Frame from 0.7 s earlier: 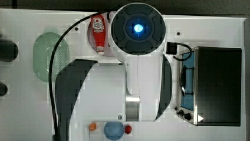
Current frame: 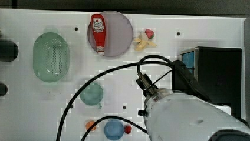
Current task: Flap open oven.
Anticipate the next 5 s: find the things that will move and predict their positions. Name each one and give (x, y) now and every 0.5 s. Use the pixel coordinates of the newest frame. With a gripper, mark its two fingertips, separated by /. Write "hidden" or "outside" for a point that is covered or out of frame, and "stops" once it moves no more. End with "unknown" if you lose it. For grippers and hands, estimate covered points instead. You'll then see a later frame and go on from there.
blue oven door with black handle: (187, 81) (187, 81) (187, 81) (187, 81) (187, 81) (187, 81) (187, 81) (187, 81) (181, 81) (172, 80) (166, 79)
gripper: (161, 107)/(145, 85) (151, 96)/(145, 89) (175, 99)/(168, 93) (213, 93)/(205, 90) (201, 89)/(194, 87) (194, 86)/(188, 85) (195, 84)/(189, 84) (191, 83)/(184, 83) (172, 80)/(167, 81) (155, 82)/(151, 83) (152, 83)/(148, 83)

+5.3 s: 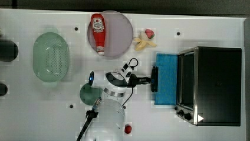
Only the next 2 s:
gripper: (152, 82)/(148, 82) (146, 78)/(142, 77) (135, 59)/(130, 54) (146, 73)/(141, 64) (143, 77)/(139, 69)

